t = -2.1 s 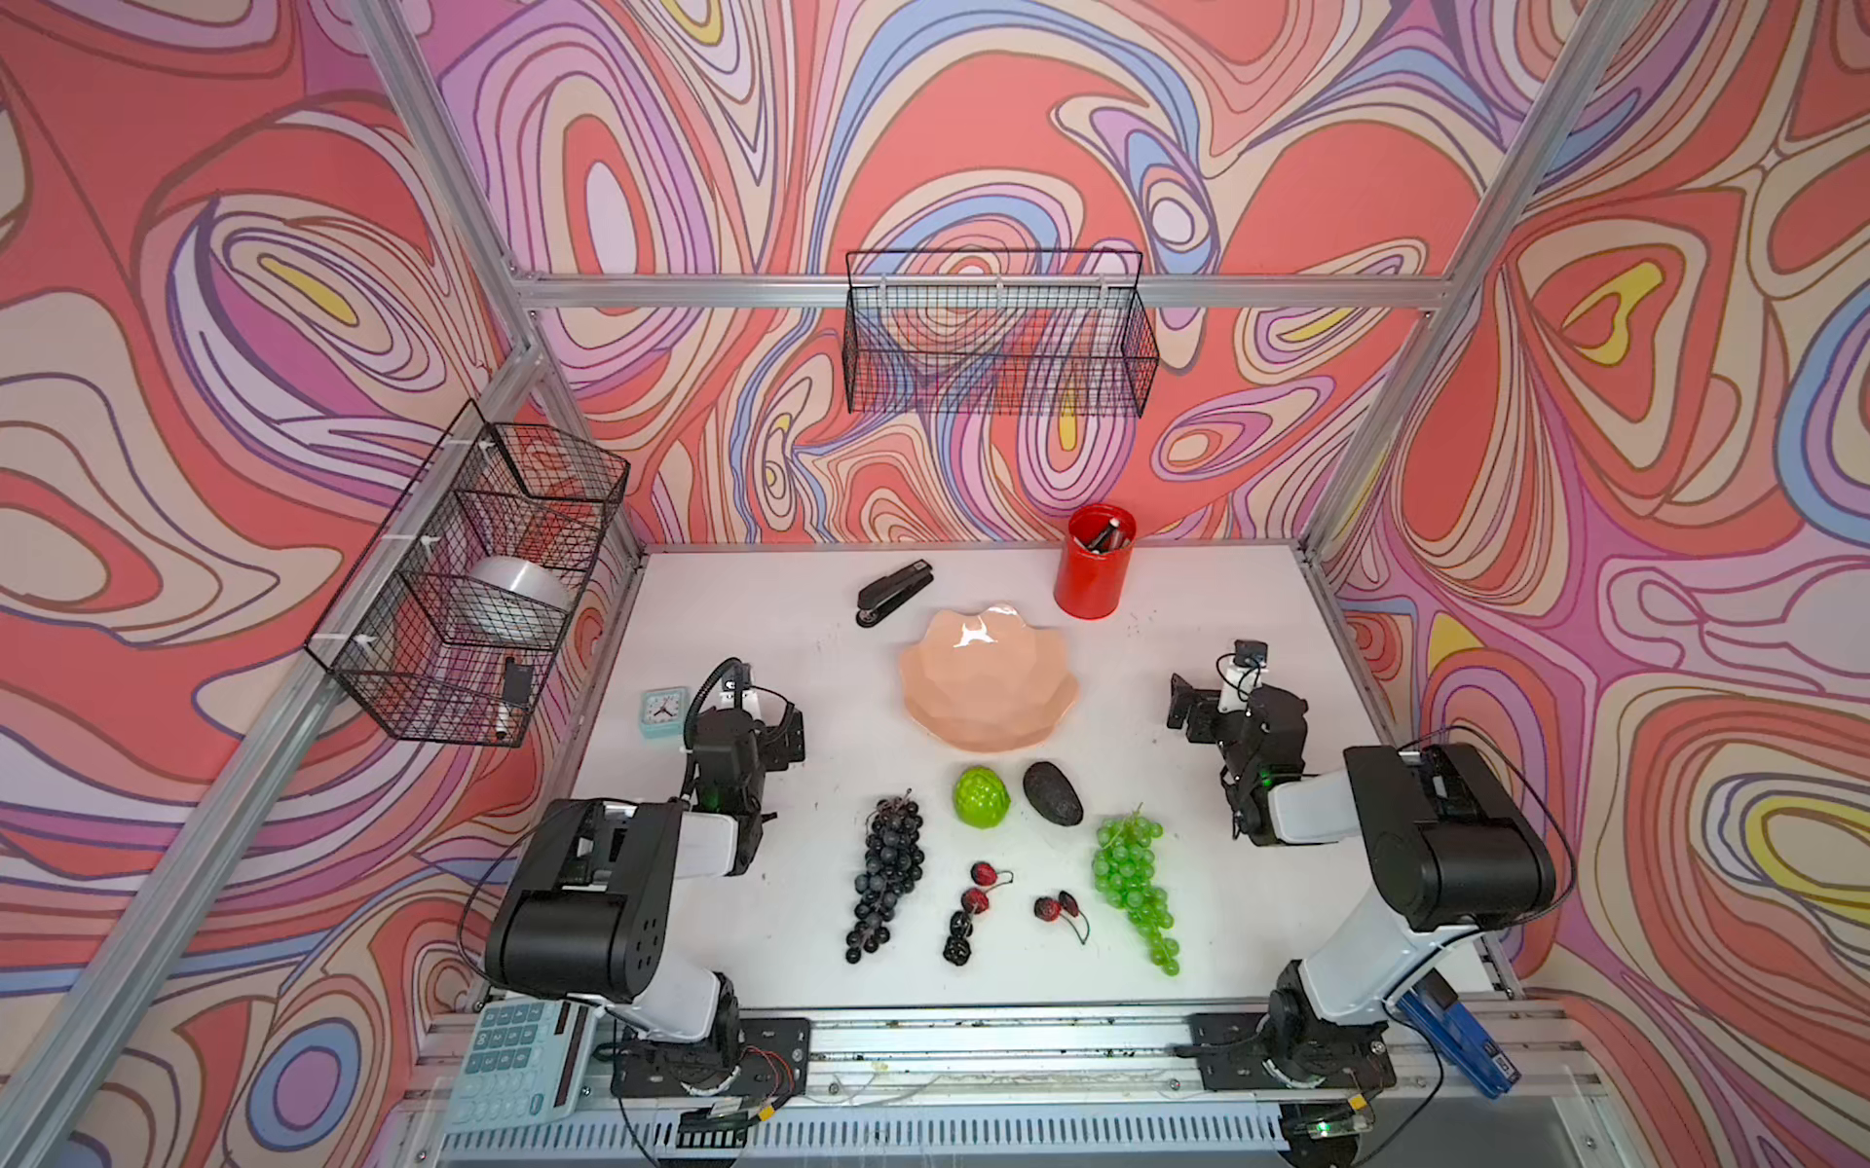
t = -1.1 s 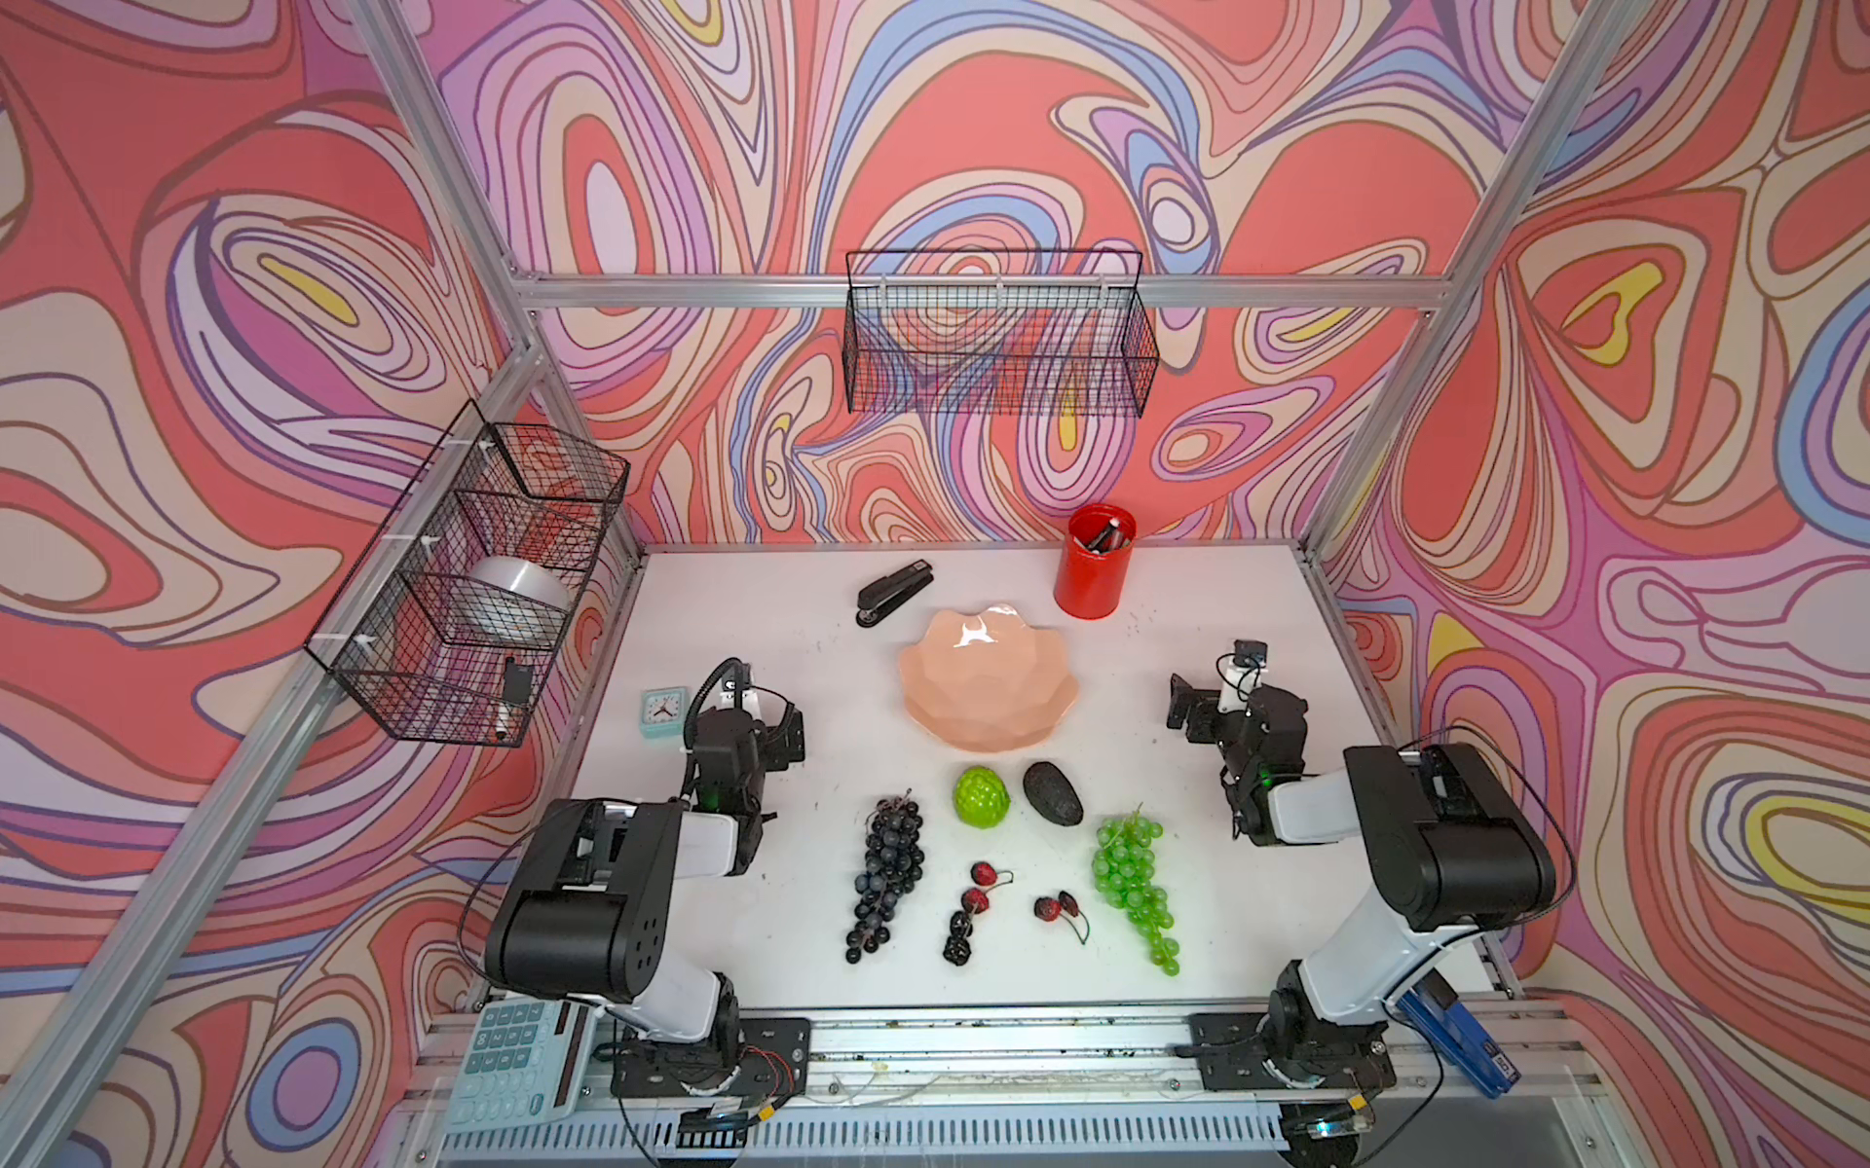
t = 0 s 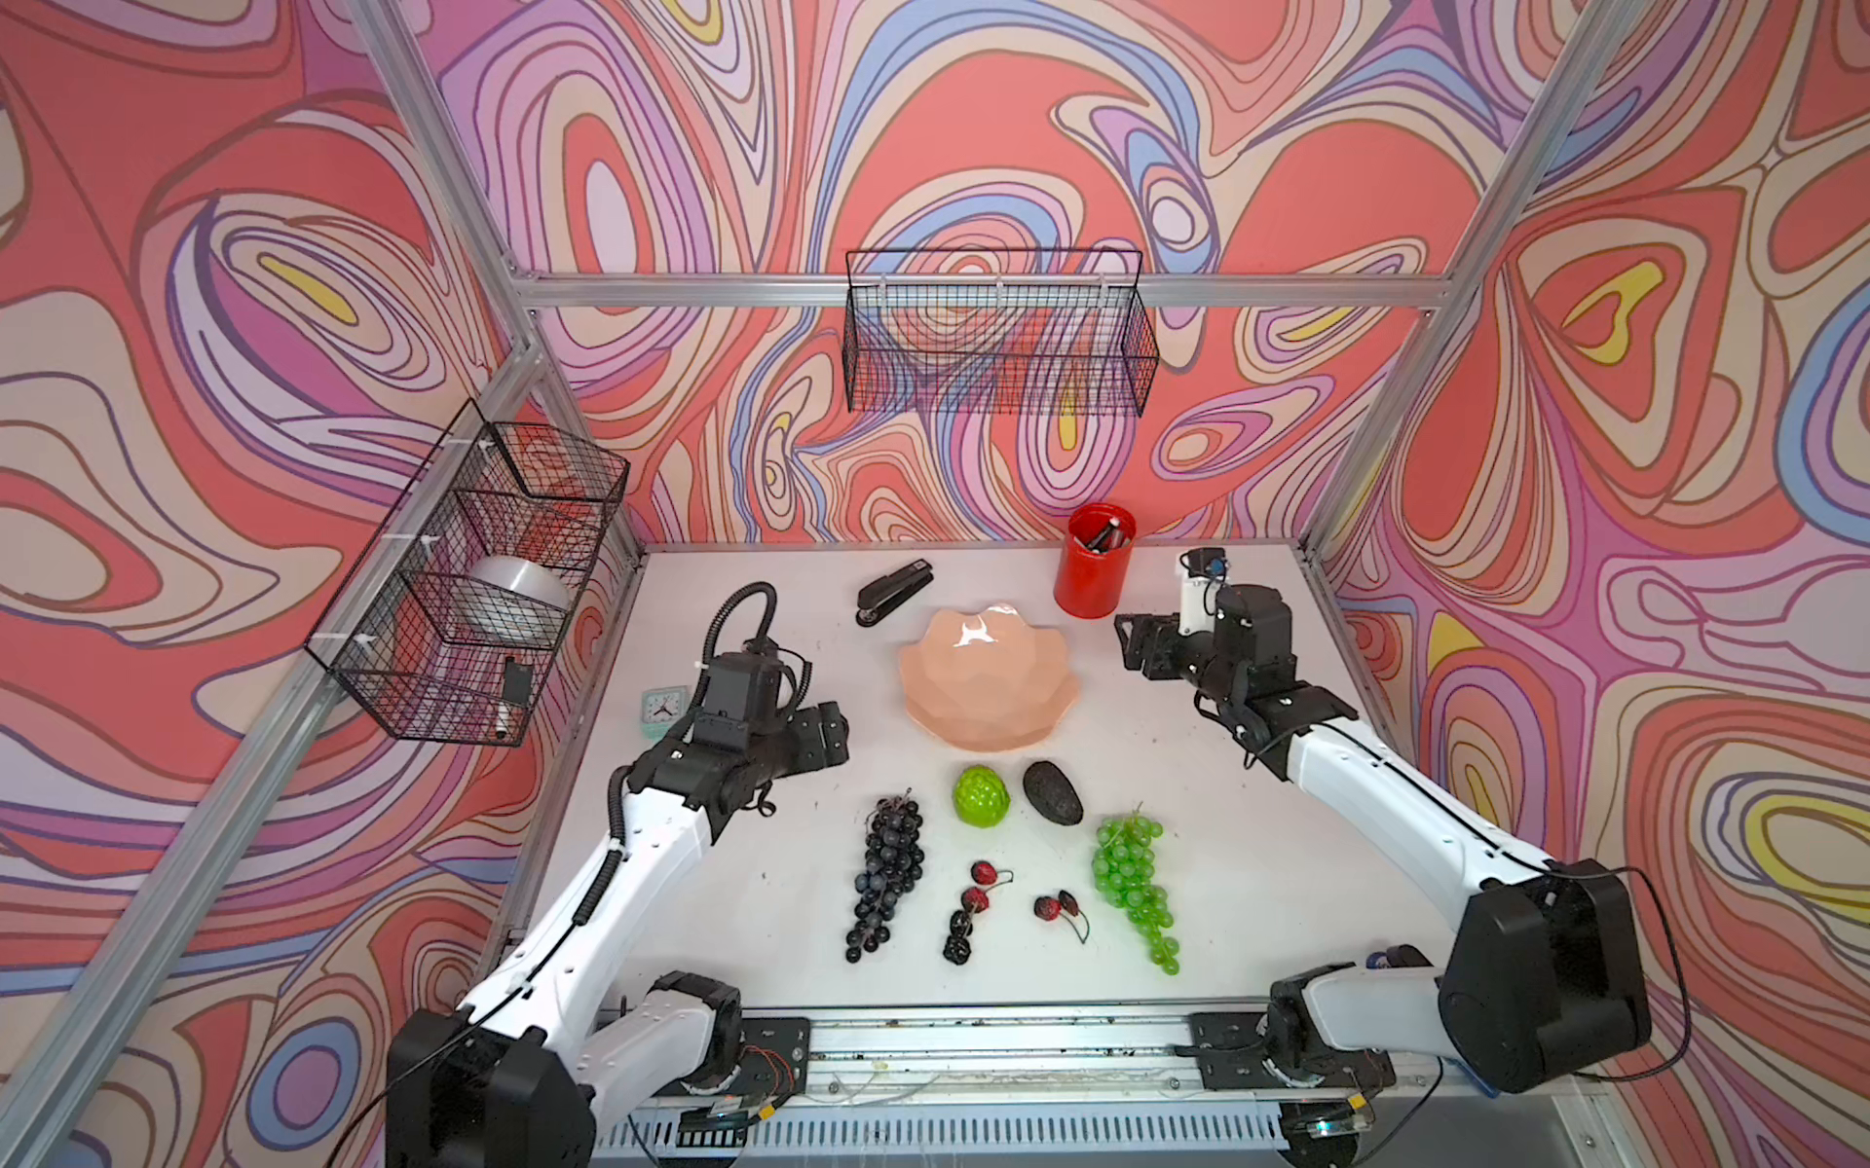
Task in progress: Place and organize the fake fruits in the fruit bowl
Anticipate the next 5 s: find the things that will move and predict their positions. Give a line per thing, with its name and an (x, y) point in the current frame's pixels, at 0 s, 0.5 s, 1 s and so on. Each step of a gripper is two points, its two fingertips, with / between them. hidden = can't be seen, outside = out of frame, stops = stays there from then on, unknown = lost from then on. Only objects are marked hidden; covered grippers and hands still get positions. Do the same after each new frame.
dark grape bunch: (885, 870) (885, 870) (885, 870) (885, 870) (885, 870) (885, 870) (885, 870) (885, 866) (885, 852) (888, 784) (904, 708)
robot's left gripper: (785, 741)/(846, 727) (845, 822)/(884, 811) (864, 820)/(899, 809) (881, 816)/(903, 808) (878, 816)/(900, 808) (884, 813)/(897, 808) (890, 809)/(898, 806) (892, 803)/(892, 803) (887, 789)/(887, 789) (886, 735)/(886, 735) (902, 637)/(902, 637)
robot's right gripper: (1119, 620)/(1172, 620) (1068, 620)/(1112, 618) (1053, 625)/(1094, 624) (1052, 623)/(1093, 621) (1051, 622)/(1093, 620) (1051, 624)/(1092, 623) (1051, 626)/(1091, 625) (1049, 629)/(1089, 629) (1048, 628)/(1088, 627) (1050, 618)/(1091, 617) (1053, 613)/(1093, 612)

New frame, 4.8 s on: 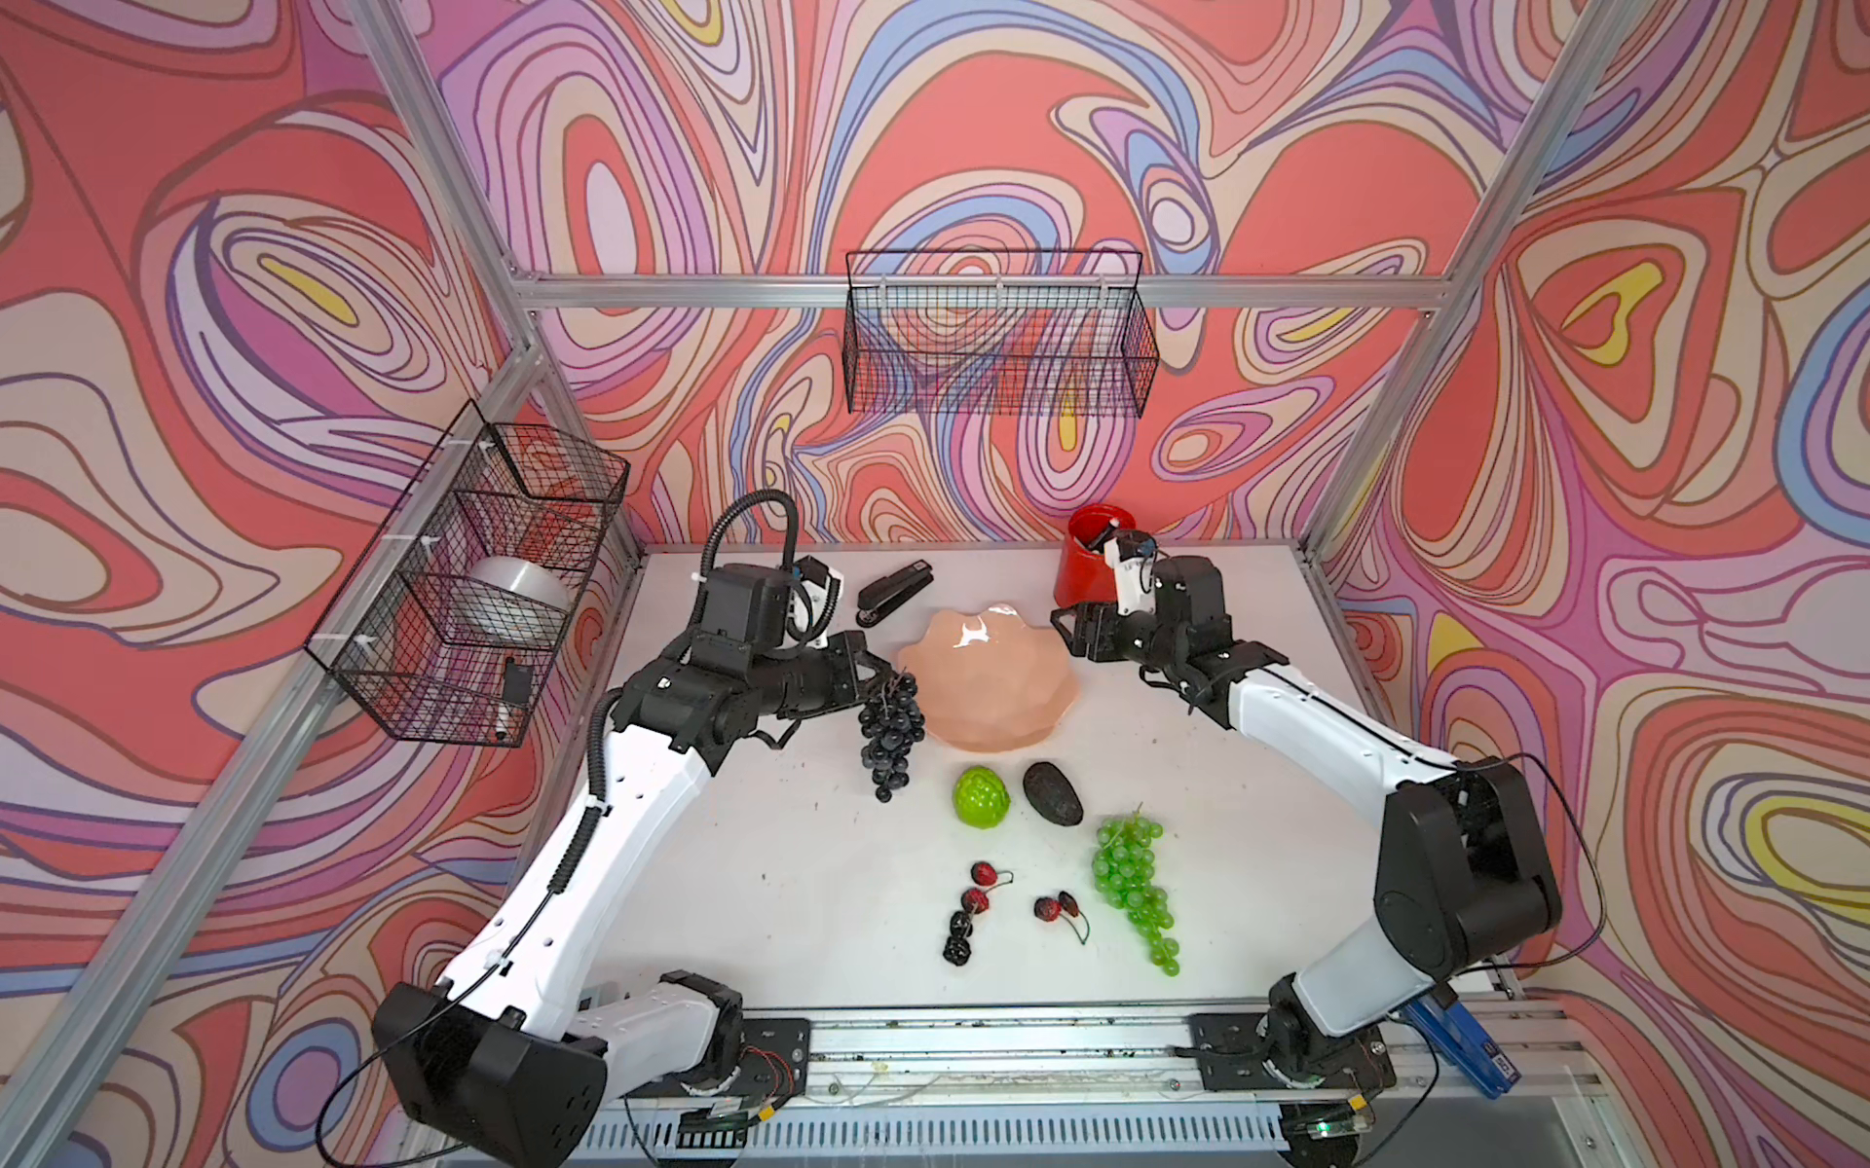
dark grape bunch: (891, 730) (923, 674) (967, 656) (999, 670) (991, 693) (978, 703) stops
robot's left gripper: (891, 671)/(891, 671) (922, 615)/(922, 615) (966, 611)/(966, 611) (1005, 626)/(1005, 626) (1009, 653)/(1009, 653) (985, 664)/(985, 664) (955, 661)/(955, 661) (949, 660)/(949, 660) (948, 640)/(948, 640) (935, 643)/(957, 634) (908, 653)/(940, 645)
robot's right gripper: (1052, 616)/(1093, 615) (1052, 610)/(1093, 609) (1054, 607)/(1094, 606) (1057, 612)/(1098, 612) (1059, 614)/(1101, 614) (1059, 620)/(1101, 620) (1058, 621)/(1099, 621) (1054, 626)/(1094, 625) (1049, 633)/(1088, 632) (1047, 654)/(1087, 651) (1041, 723)/(1088, 712)

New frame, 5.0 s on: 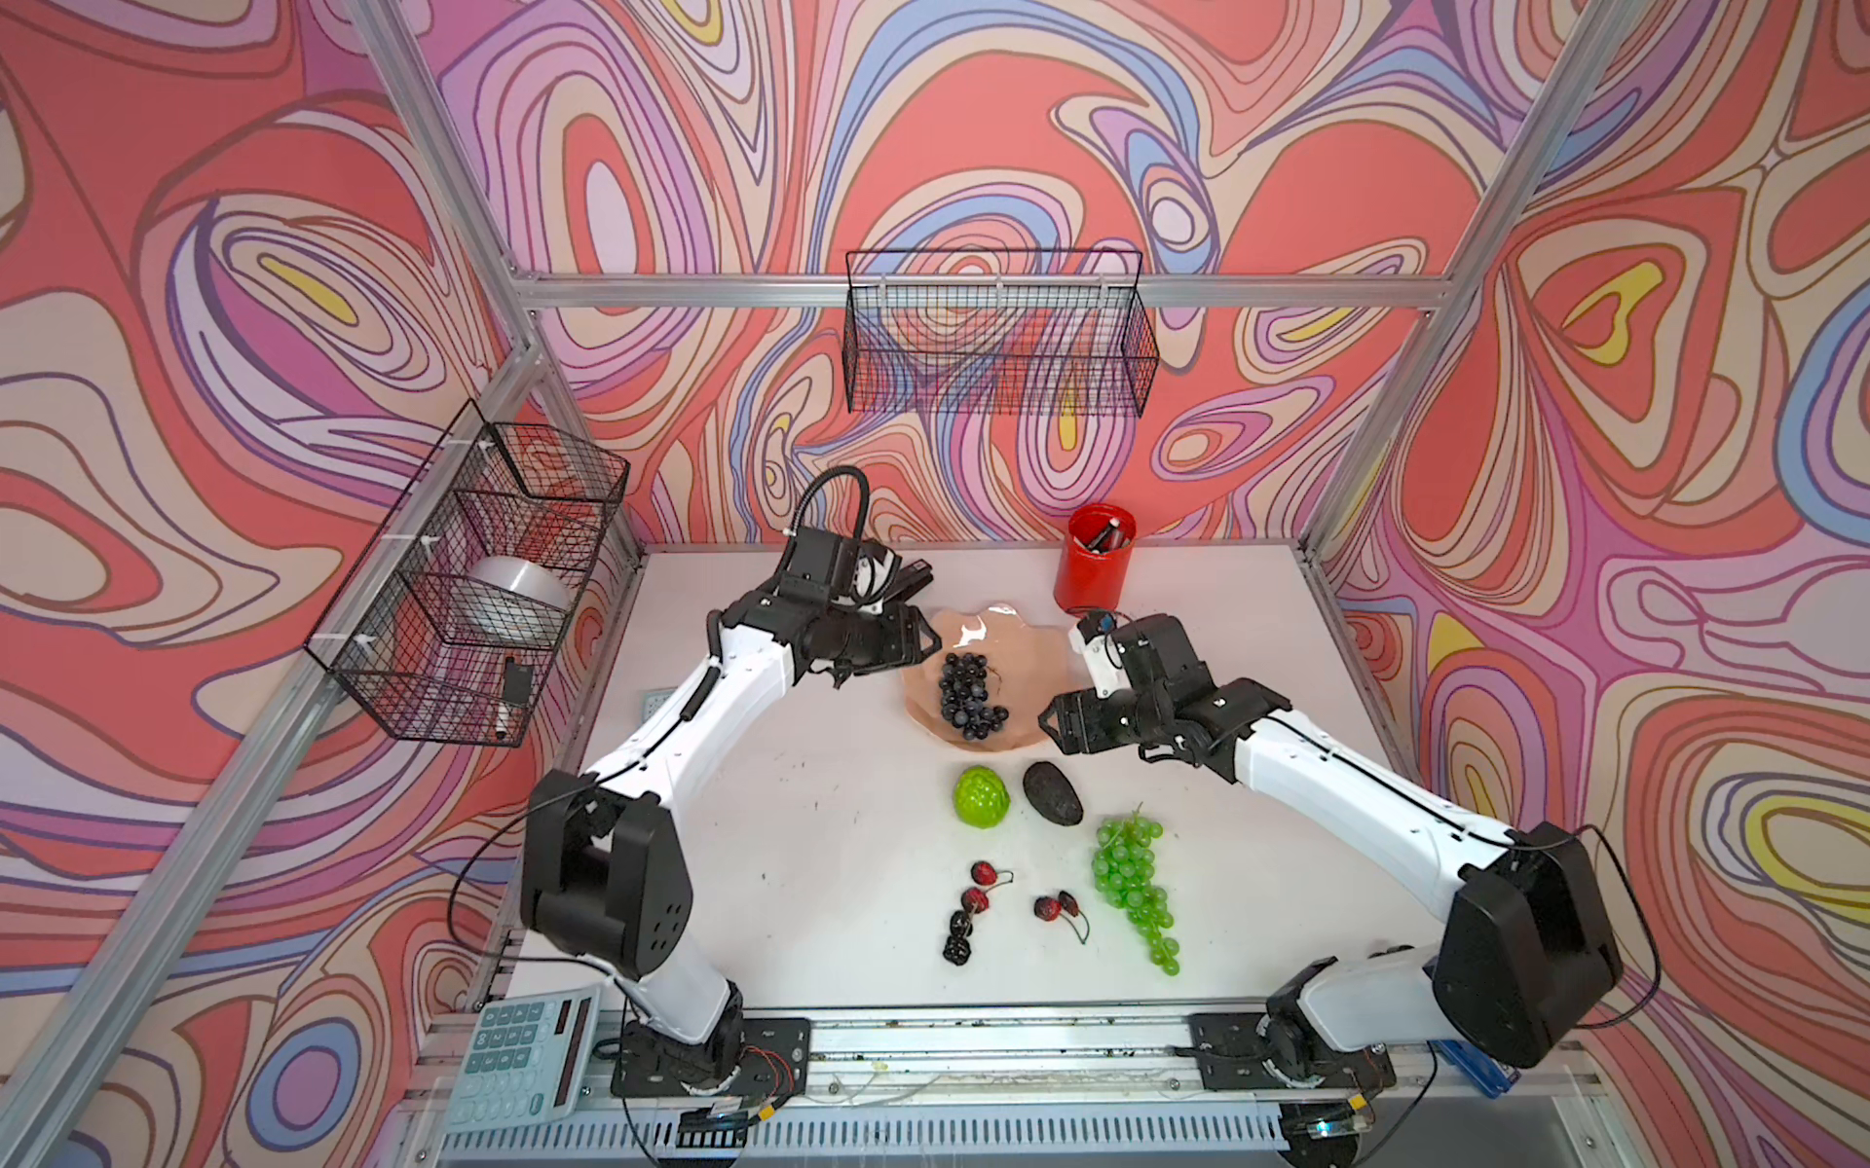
dark avocado: (1052, 791) (1052, 791) (1052, 790) (1047, 746) (1027, 675) (1005, 645) (997, 648) stops
robot's left gripper: (908, 652)/(940, 645) (882, 722)/(920, 712) (872, 731)/(911, 721) (859, 725)/(898, 713) (845, 721)/(885, 709) (831, 729)/(872, 717) (831, 730)/(872, 717) (831, 735)/(872, 722) (833, 739)/(878, 724) (834, 731)/(885, 715) (835, 747)/(884, 731)
robot's right gripper: (1041, 723)/(1088, 712) (1028, 809)/(1080, 786) (1031, 805)/(1065, 789) (1027, 783)/(1062, 769) (1013, 642)/(1045, 638) (986, 657)/(1016, 655) (978, 655)/(1008, 653) (964, 655)/(992, 657) (961, 657)/(1000, 656) (979, 621)/(1024, 612) (959, 772)/(1007, 750)

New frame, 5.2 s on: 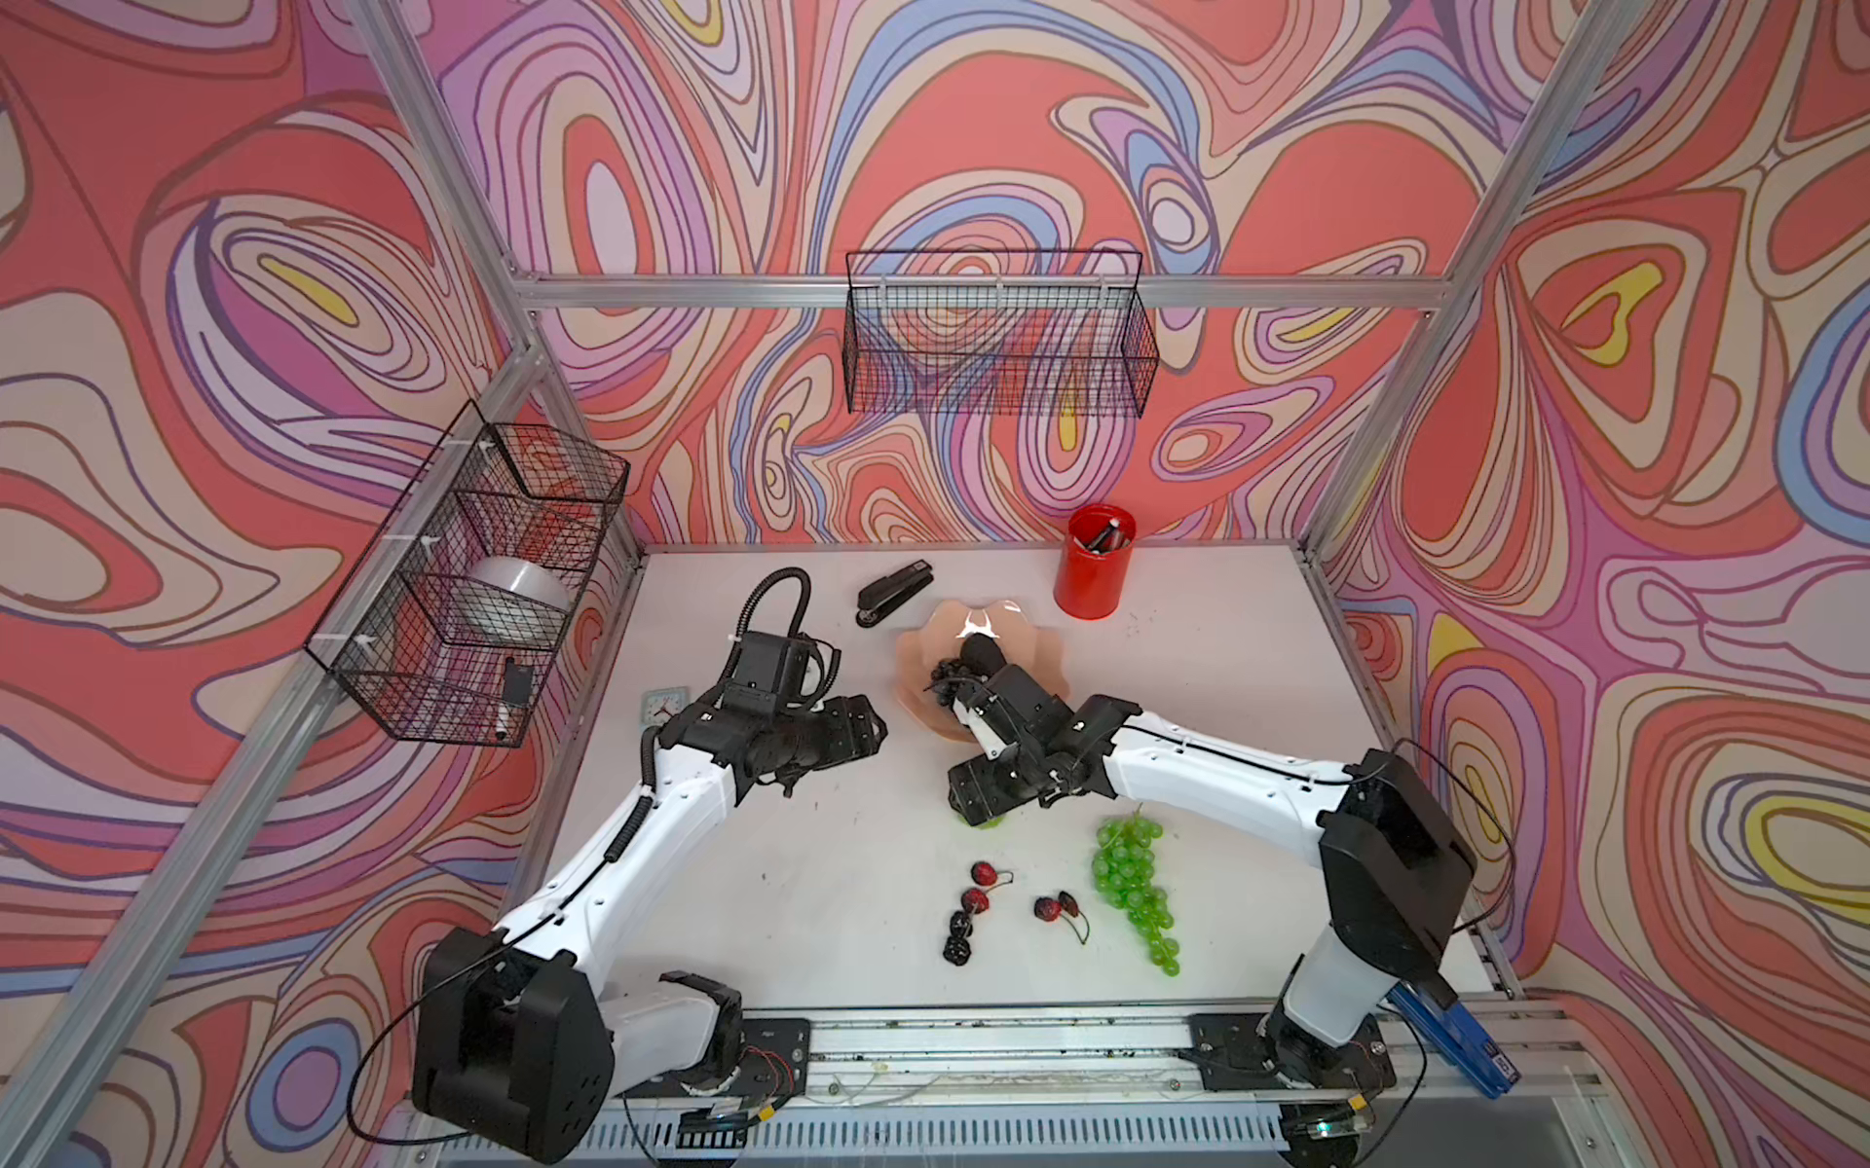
round green fruit: (982, 794) (982, 794) (982, 785) (992, 699) (1020, 627) (1022, 638) (1020, 644) (1022, 652) (1031, 672) stops
robot's right gripper: (953, 801)/(1005, 777) (962, 821)/(1008, 798) (966, 811)/(1005, 792) (981, 671)/(1022, 656) (1002, 651)/(1039, 640) (1004, 659)/(1040, 647) (1003, 663)/(1043, 650) (1000, 667)/(1045, 651) (1003, 656)/(1050, 639) (1009, 656)/(1041, 645) (1008, 638)/(1050, 624)

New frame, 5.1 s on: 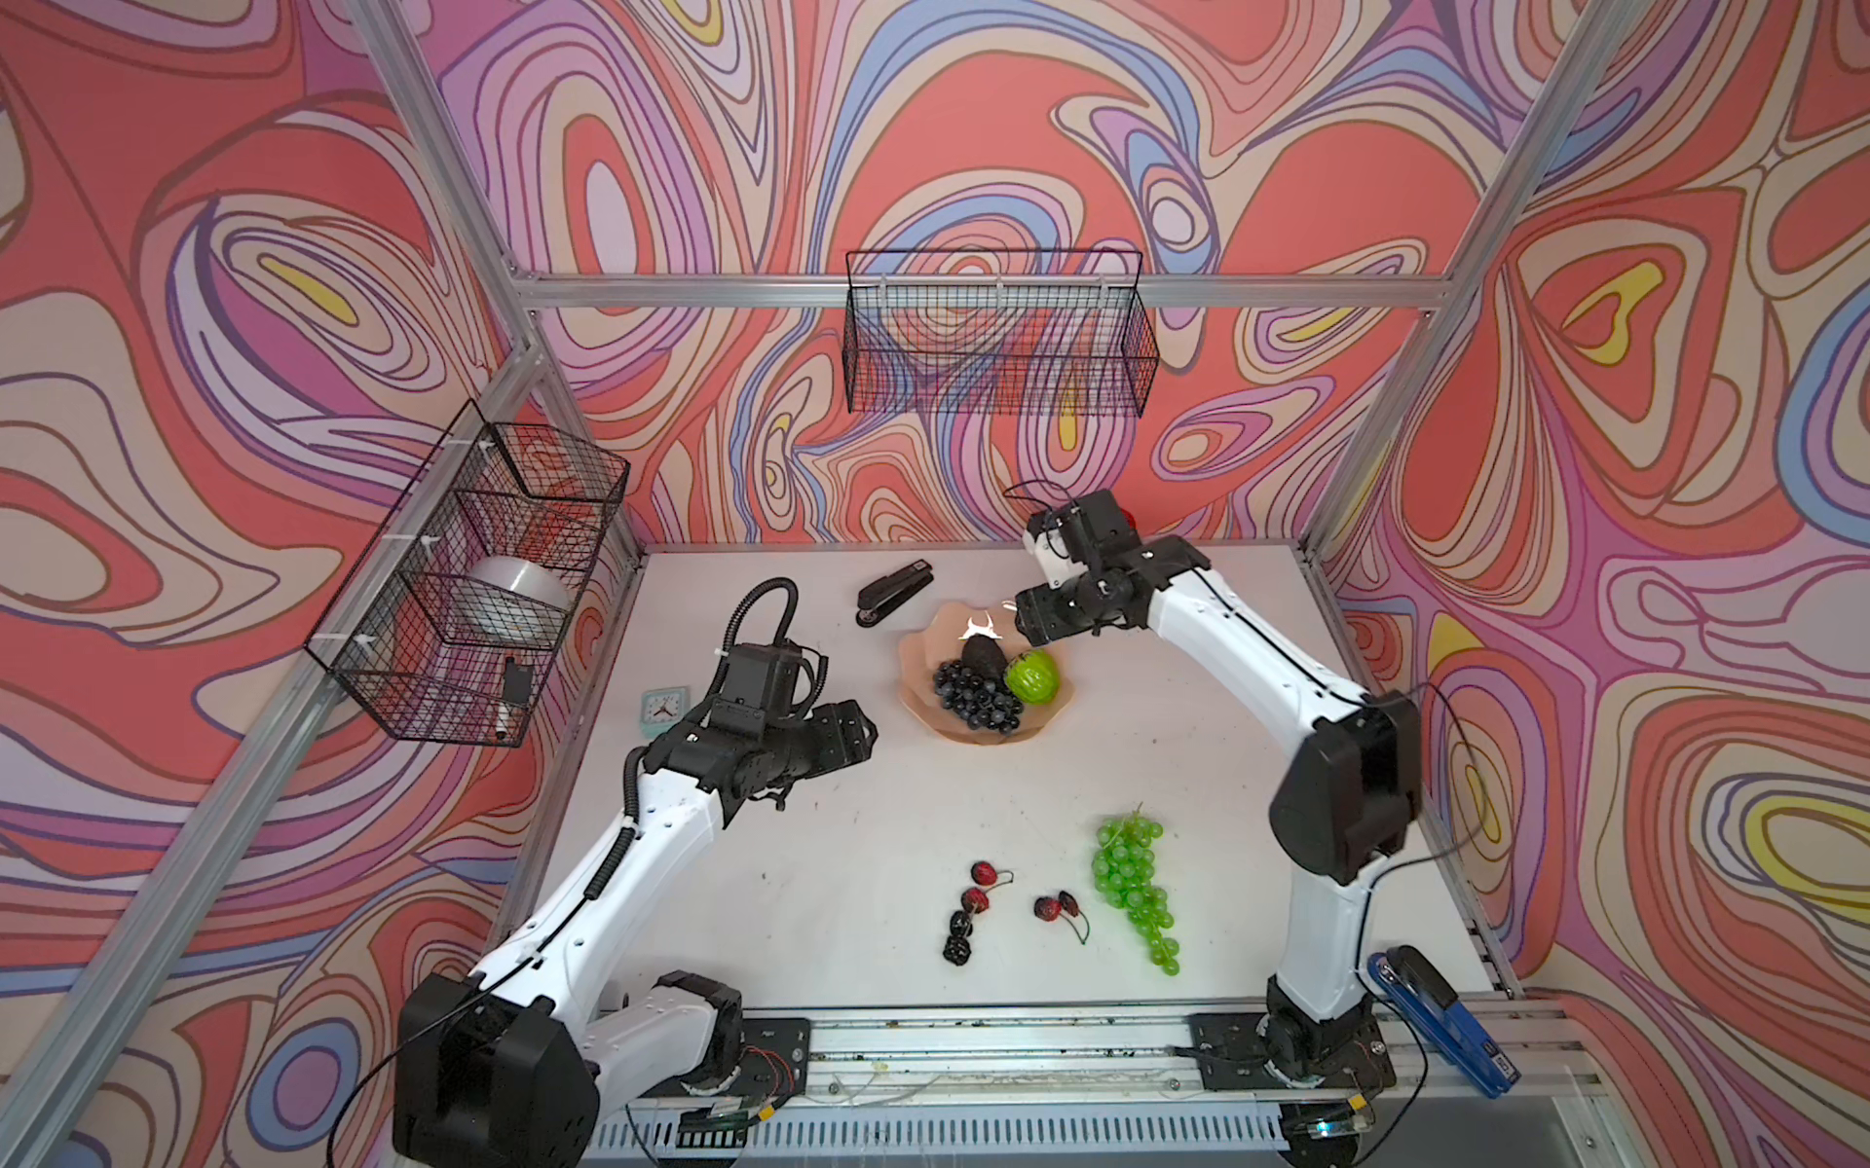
green grape bunch: (1137, 885) (1137, 885) (1137, 885) (1137, 885) (1137, 885) (1135, 876) (1118, 815) (1069, 685) (981, 646) (950, 653) (935, 666)
robot's right gripper: (1020, 625)/(1064, 611) (1103, 765)/(1148, 765) (1102, 799)/(1144, 801) (1105, 821)/(1138, 819) (1122, 820)/(1129, 820) (1136, 813)/(1137, 813) (1119, 763)/(1121, 763) (1074, 630)/(1075, 630) (974, 591)/(976, 590) (941, 612)/(943, 612) (936, 625)/(938, 625)

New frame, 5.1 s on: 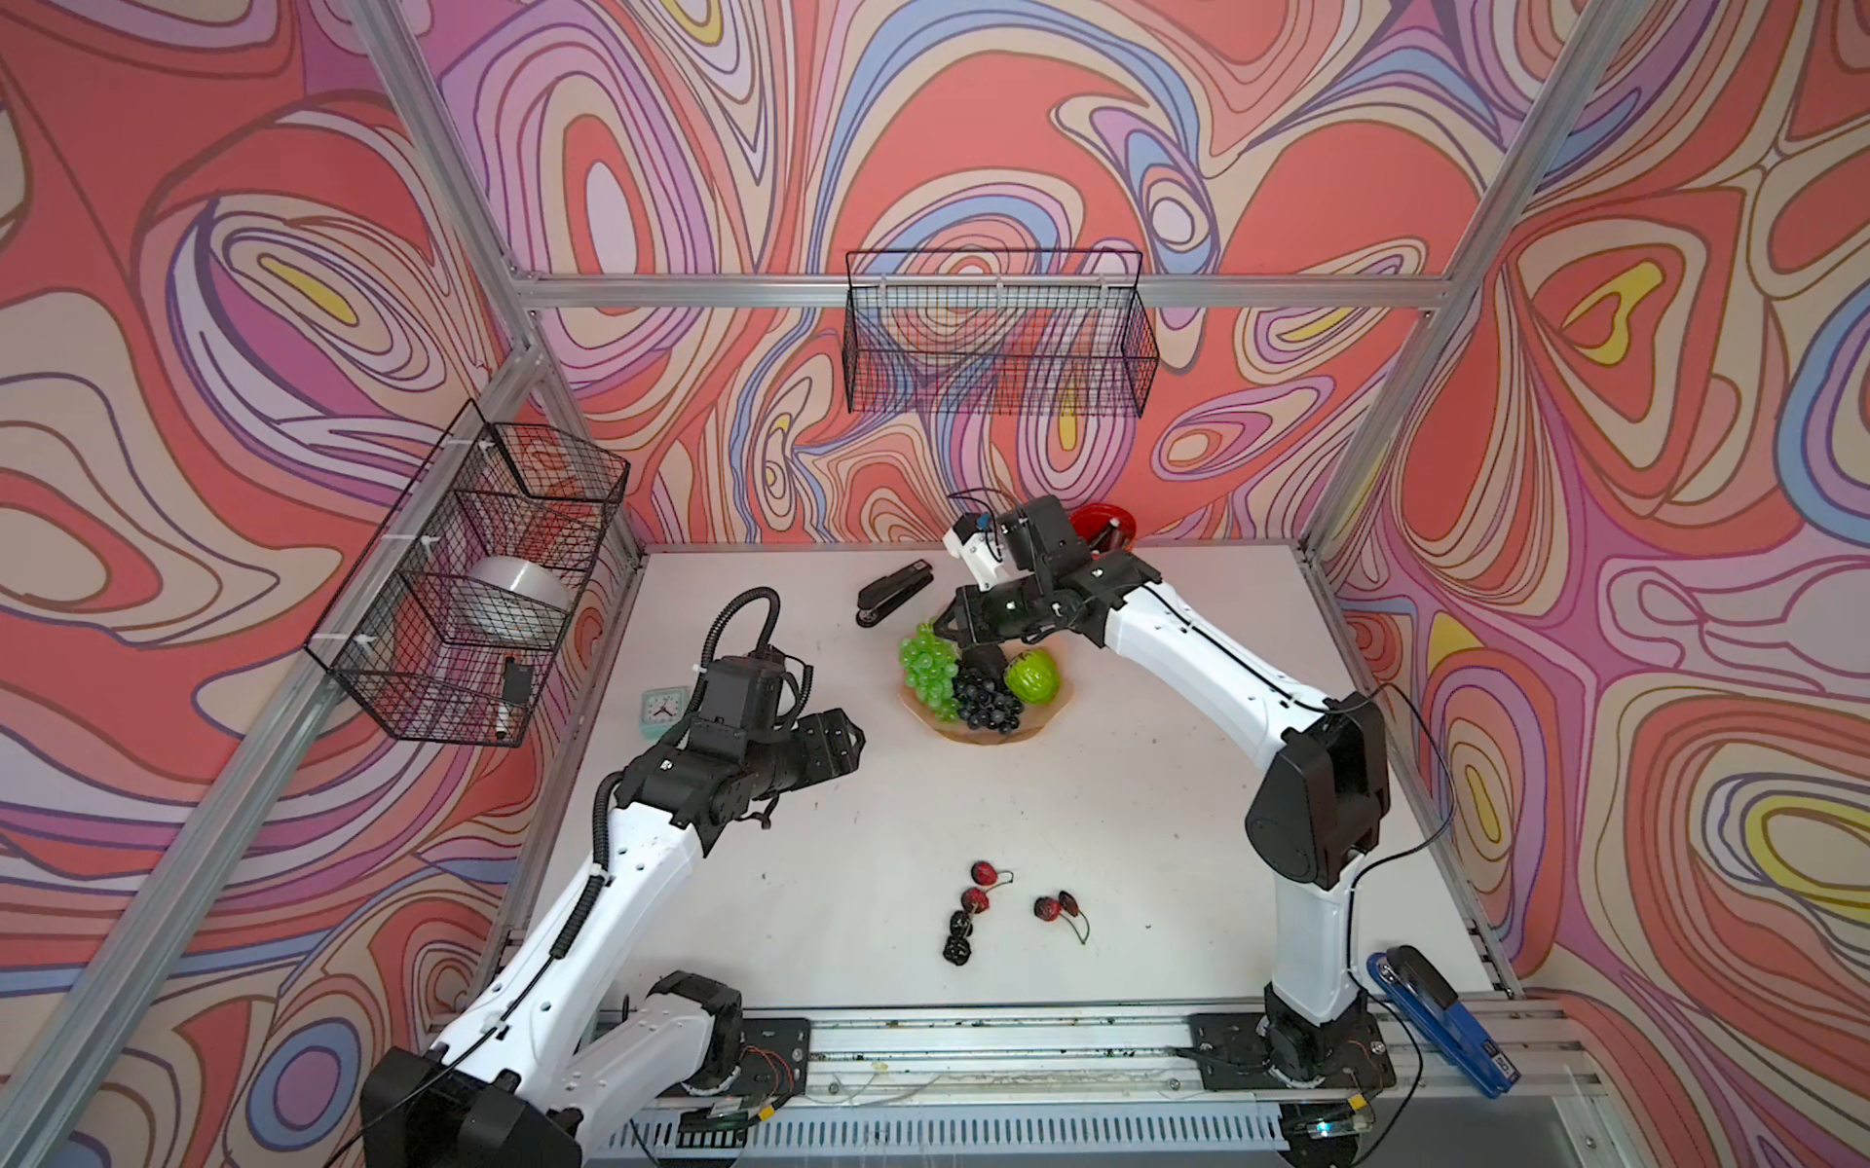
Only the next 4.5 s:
robot's left gripper: (810, 755)/(862, 738) (809, 755)/(861, 737) (807, 755)/(860, 737) (807, 757)/(859, 739) (806, 760)/(859, 742) (809, 762)/(861, 744) (856, 789)/(903, 774) (939, 843)/(986, 848) (938, 831)/(988, 839) (904, 823)/(955, 822)
robot's right gripper: (936, 629)/(937, 629) (921, 631)/(923, 631) (913, 626)/(914, 626) (944, 603)/(945, 603) (956, 618)/(958, 619) (959, 622)/(985, 621) (998, 600)/(1033, 594) (1058, 803)/(1096, 796) (1053, 943)/(1096, 931) (1065, 943)/(1100, 934)

